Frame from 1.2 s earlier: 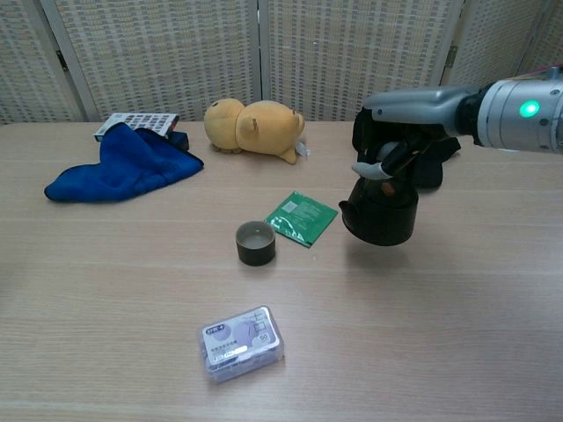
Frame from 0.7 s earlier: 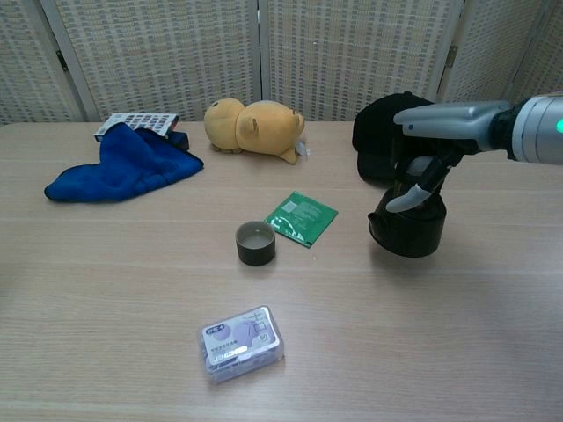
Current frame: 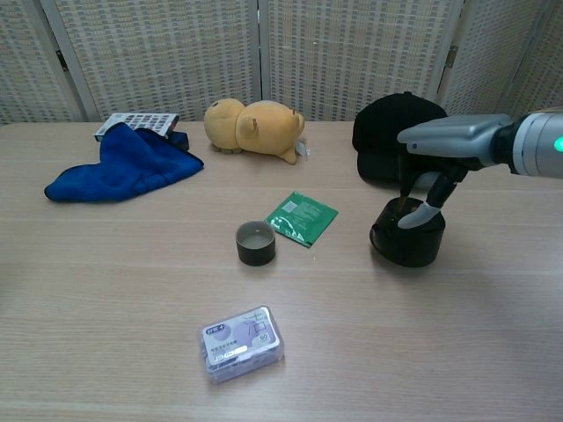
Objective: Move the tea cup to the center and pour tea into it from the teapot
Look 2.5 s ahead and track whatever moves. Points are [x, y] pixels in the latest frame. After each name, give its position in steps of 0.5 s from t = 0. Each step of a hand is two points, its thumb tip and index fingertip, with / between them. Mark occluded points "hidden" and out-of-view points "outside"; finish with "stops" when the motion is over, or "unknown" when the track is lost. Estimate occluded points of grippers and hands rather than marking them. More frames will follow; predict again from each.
right robot hand: [399, 225]/[435, 178] [401, 240]/[431, 193] [402, 244]/[426, 209] [400, 232]/[381, 189] [449, 193]/[406, 134] [543, 160]/[509, 94]

